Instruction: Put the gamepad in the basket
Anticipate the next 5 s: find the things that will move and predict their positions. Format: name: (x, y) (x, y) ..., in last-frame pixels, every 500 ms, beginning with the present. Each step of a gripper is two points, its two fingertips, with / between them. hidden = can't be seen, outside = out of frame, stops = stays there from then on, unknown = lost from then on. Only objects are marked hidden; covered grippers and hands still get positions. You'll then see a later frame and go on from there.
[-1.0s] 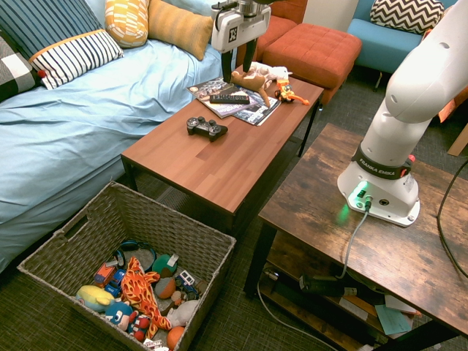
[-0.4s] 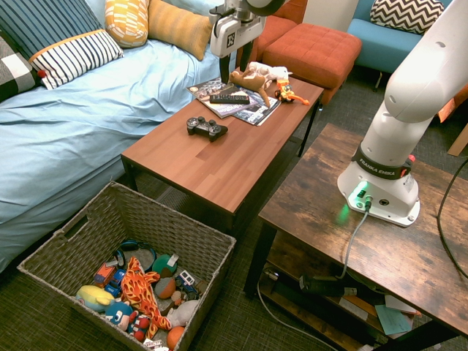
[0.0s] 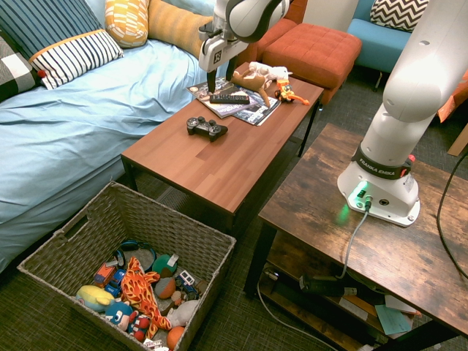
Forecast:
black gamepad: (207, 129) (207, 129) (207, 129) (207, 129) (207, 129) (206, 129) (203, 126) (182, 124) (151, 159) (146, 208) (146, 239)
robot gripper: (212, 92)/(228, 80) (203, 114)/(218, 102) (200, 131)/(215, 118) (200, 136)/(215, 123) (198, 137)/(214, 125) (199, 138)/(212, 126) (196, 133)/(207, 123) (173, 132)/(186, 121) (140, 170)/(153, 155) (135, 219)/(146, 203) (134, 250)/(145, 234)

